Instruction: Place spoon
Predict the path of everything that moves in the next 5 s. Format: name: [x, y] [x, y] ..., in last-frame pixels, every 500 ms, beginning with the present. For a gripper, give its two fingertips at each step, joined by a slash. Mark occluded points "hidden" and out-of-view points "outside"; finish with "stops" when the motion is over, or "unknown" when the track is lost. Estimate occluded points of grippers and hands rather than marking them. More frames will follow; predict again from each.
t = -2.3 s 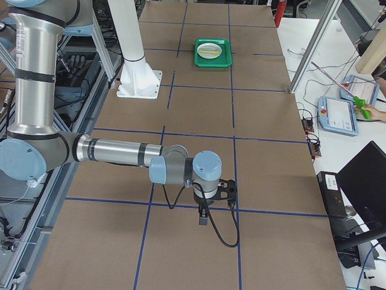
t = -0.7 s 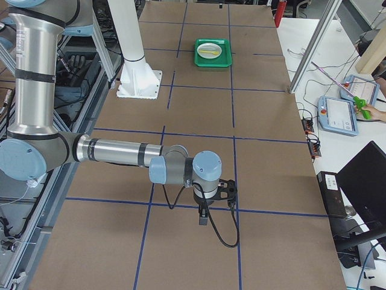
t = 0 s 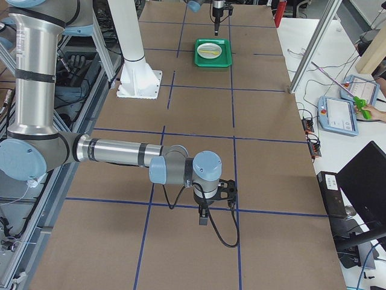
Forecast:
right gripper: [216, 36]/[216, 33] [213, 44]/[213, 42] [211, 53]/[211, 50] [211, 53]/[211, 51] [210, 54]/[210, 52] [210, 54]/[210, 52] [210, 53]/[210, 52] [210, 53]/[210, 51] [211, 51]/[211, 50] stops

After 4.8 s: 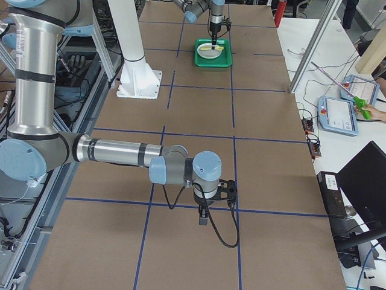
yellow plastic spoon: [213, 48] [212, 54] [212, 58] [212, 61] stops
right gripper: [213, 50]/[213, 48] [213, 55]/[213, 54] [213, 59]/[213, 57] [212, 61]/[212, 60] [214, 59]/[214, 57] [216, 53]/[216, 51] [223, 35]/[223, 33] [229, 18]/[229, 16] [230, 8]/[230, 6] outside outside

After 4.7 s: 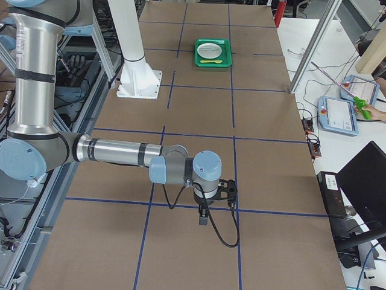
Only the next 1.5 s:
green-handled reacher tool: [345, 89] [348, 89] [352, 88] [353, 88]

